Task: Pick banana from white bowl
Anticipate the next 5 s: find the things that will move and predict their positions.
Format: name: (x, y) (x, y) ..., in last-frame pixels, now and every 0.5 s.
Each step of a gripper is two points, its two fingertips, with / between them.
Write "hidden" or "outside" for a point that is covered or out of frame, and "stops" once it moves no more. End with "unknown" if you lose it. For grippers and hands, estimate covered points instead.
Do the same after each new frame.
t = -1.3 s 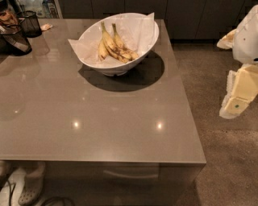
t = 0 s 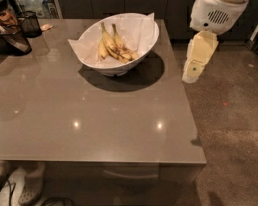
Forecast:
robot gripper with yellow fingers: (188, 80)/(194, 26) (170, 68)/(179, 20) (151, 55)/(165, 13) (135, 47)/(152, 9) (121, 46)/(139, 12) (117, 44)/(136, 16) (115, 44)/(134, 22) (114, 44)/(132, 30) (113, 46)/(131, 35) (113, 48)/(129, 38) (112, 49)/(128, 41)

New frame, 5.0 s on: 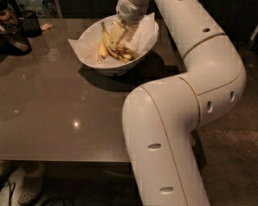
yellow banana with brown spots: (114, 46) (114, 46) (114, 46) (113, 46) (113, 45) (112, 44) (112, 41) (113, 37) (114, 34) (122, 33) (126, 39)
robot gripper with yellow fingers: (112, 49)/(128, 41) (111, 52)/(126, 44) (110, 55)/(125, 47) (110, 56)/(124, 49) (110, 55)/(122, 48) (111, 55)/(120, 48) (112, 50)/(120, 44) (112, 44)/(120, 37) (113, 40)/(122, 33) (120, 38)/(129, 32) (124, 45)/(132, 38)

